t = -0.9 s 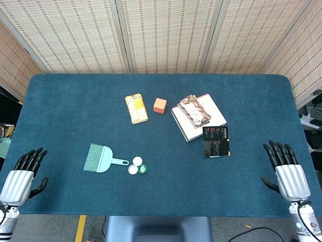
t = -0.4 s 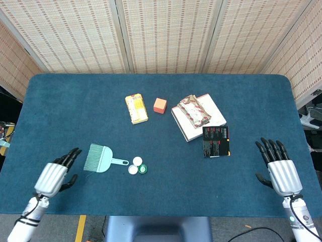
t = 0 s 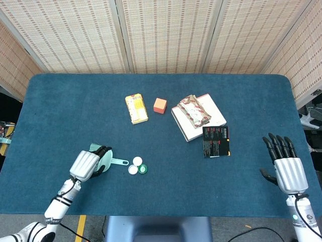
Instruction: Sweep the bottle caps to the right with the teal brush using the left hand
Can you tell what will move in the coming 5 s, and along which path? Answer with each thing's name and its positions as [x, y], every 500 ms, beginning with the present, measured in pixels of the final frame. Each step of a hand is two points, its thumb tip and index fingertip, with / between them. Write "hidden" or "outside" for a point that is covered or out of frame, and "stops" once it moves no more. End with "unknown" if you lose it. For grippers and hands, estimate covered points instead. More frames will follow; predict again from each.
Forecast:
teal brush: [103, 159] [103, 159] [103, 159] [102, 160] [111, 154] [120, 158] [136, 164] [150, 169] [144, 165] [110, 156] [94, 160]
white flat-topped bottle cap: [137, 161] [137, 161] [137, 161] [137, 161] [137, 161] [137, 161] hidden hidden hidden [156, 167] [156, 167]
white rimmed bottle cap: [133, 169] [133, 169] [133, 169] [133, 169] [133, 169] [133, 169] hidden hidden hidden [152, 177] [152, 177]
green bottle cap: [142, 169] [142, 169] [142, 169] [142, 169] [142, 169] [142, 169] [147, 170] hidden hidden [163, 176] [163, 176]
left robot hand: [104, 166]/[111, 148] [115, 167]/[122, 153] [114, 166]/[120, 156] [113, 166]/[119, 155] [119, 161]/[124, 150] [124, 159]/[126, 149] [141, 166]/[144, 156] [157, 172]/[160, 162] [151, 169]/[154, 159] [117, 161]/[122, 150] [100, 166]/[106, 149]
right robot hand: [261, 170]/[264, 138] [266, 169]/[271, 137] [267, 170]/[271, 138] [268, 171]/[272, 139] [267, 171]/[272, 139] [267, 173]/[272, 140] [268, 174]/[273, 140] [272, 173]/[278, 140] [274, 173]/[281, 140] [270, 176]/[275, 142] [268, 178]/[272, 145]

